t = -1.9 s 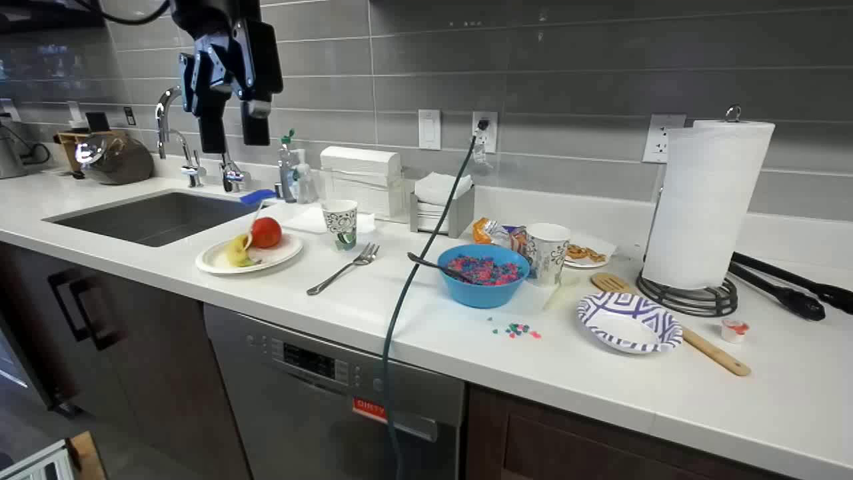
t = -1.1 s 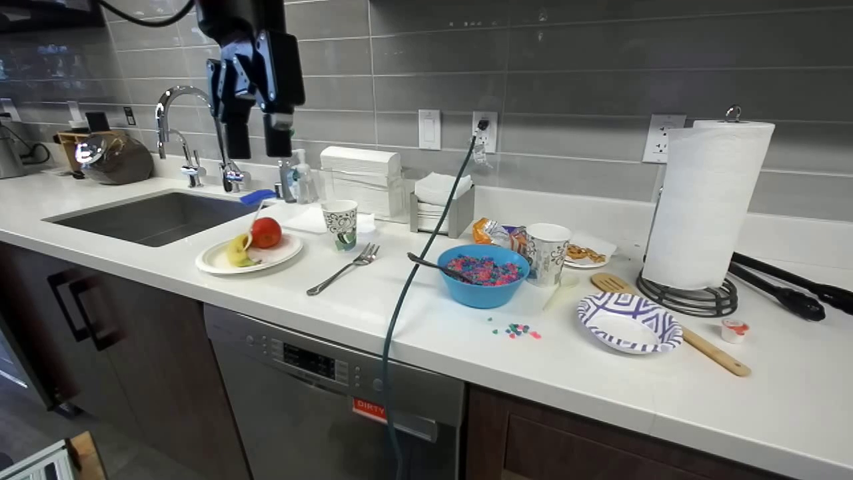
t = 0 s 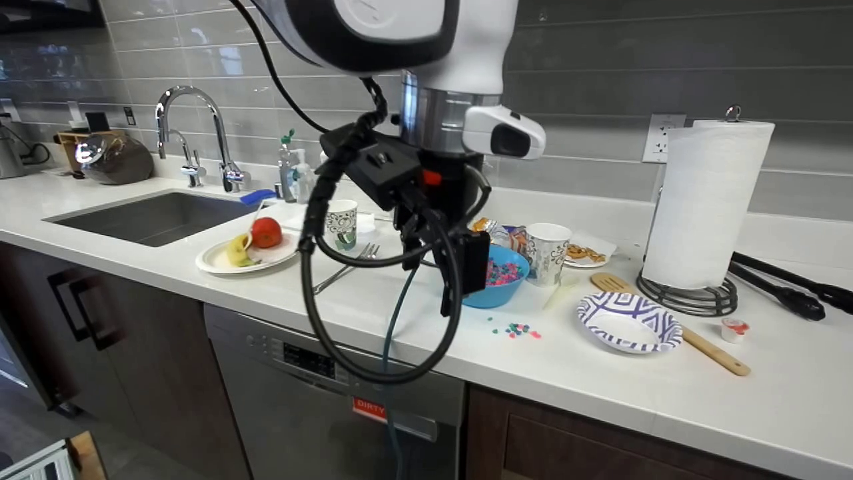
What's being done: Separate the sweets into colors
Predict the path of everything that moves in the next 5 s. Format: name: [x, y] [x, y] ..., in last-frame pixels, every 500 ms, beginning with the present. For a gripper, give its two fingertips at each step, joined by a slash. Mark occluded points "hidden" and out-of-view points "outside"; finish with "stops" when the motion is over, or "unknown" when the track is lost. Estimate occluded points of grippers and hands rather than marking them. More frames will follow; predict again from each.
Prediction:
gripper: [450, 313]/[412, 272] [456, 314]/[417, 274] [505, 322]/[457, 289] [541, 344]/[503, 319] [545, 325]/[537, 319] [530, 321]/[530, 320] [530, 319]/[529, 319] [523, 324]/[523, 323] [522, 324]/[522, 324] [529, 322]/[529, 321] [540, 320]/[539, 319]

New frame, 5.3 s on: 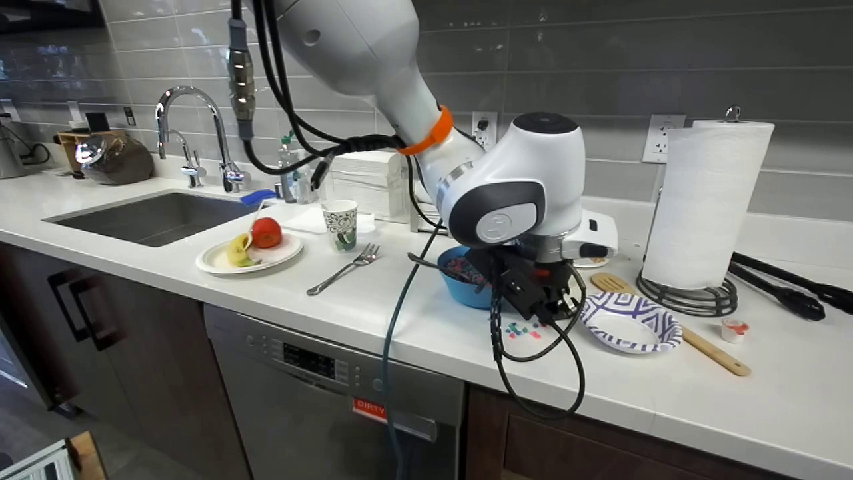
pink candy: [525, 329] [525, 329] [525, 329] [525, 329] [525, 329] [525, 329] [525, 329] hidden hidden [553, 329] [553, 329]
coral red candy: [537, 335] [537, 335] [537, 335] [537, 335] [537, 335] [537, 335] [537, 335] hidden hidden [558, 336] [558, 336]
gripper: [546, 323]/[545, 323] [555, 330]/[555, 329] [552, 324]/[552, 323] [536, 316]/[535, 316] [527, 324]/[527, 323] [533, 331]/[533, 331] [538, 334]/[538, 333] [542, 334]/[542, 333] [558, 333]/[557, 333] [555, 321]/[555, 321] [530, 319]/[529, 319]

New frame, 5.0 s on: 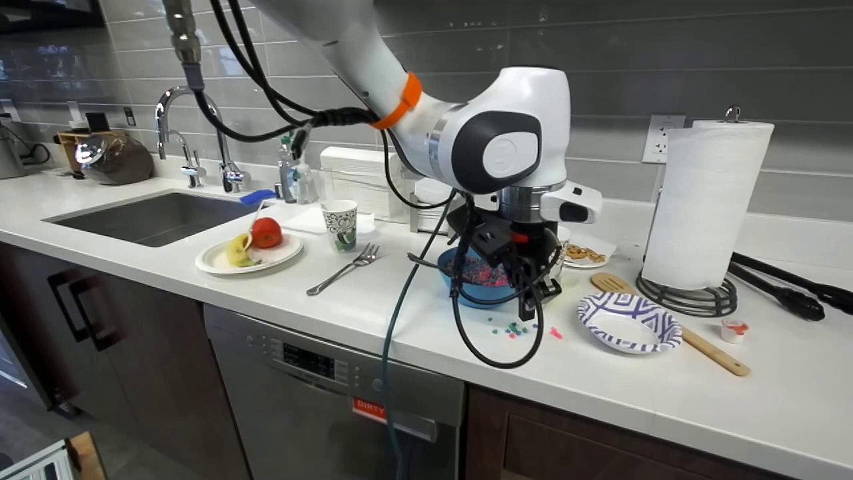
gripper: [530, 319]/[529, 319] [498, 323]/[498, 322] [501, 327]/[500, 327] [509, 331]/[509, 331] [510, 335]/[509, 335] [508, 334]/[508, 334] [514, 339]/[514, 338] [526, 348]/[526, 347] [550, 344]/[549, 344] [560, 335]/[559, 334] [550, 322]/[550, 322]

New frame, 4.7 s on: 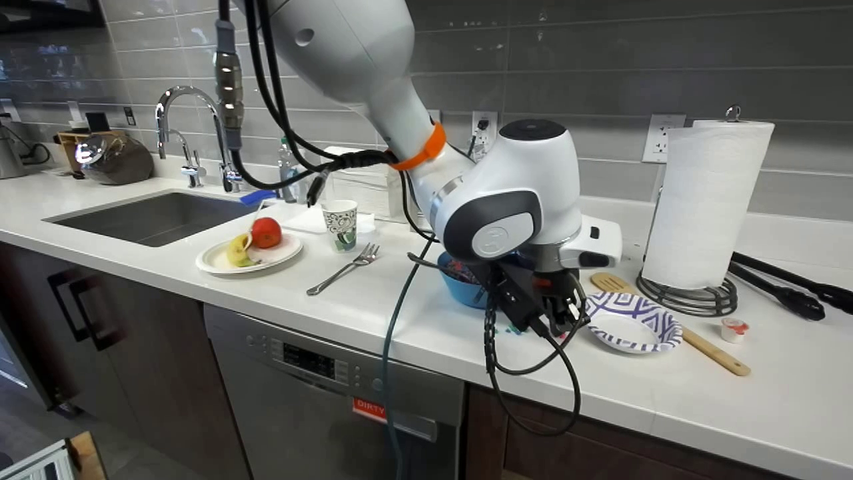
gripper: [559, 333]/[559, 333] [545, 318]/[544, 317] [537, 328]/[537, 328] [531, 326]/[530, 325] [527, 327]/[527, 327] [527, 328]/[527, 328] [528, 325]/[528, 325] [525, 318]/[525, 318] [520, 318]/[519, 318] [500, 322]/[500, 322] [498, 322]/[498, 322]

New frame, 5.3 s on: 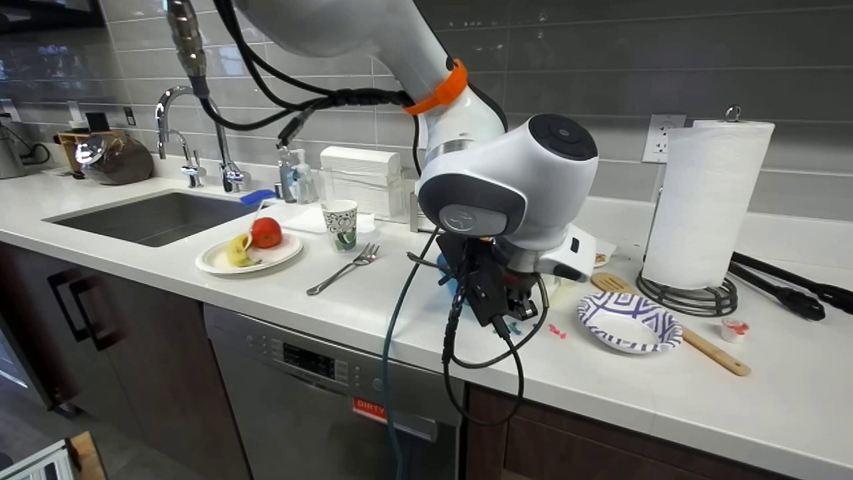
gripper: [498, 311]/[498, 311] [506, 315]/[506, 315] [518, 321]/[517, 321] [518, 328]/[518, 328] [515, 327]/[515, 326] [512, 325]/[512, 325] [508, 323]/[508, 322] [516, 323]/[515, 322] stops

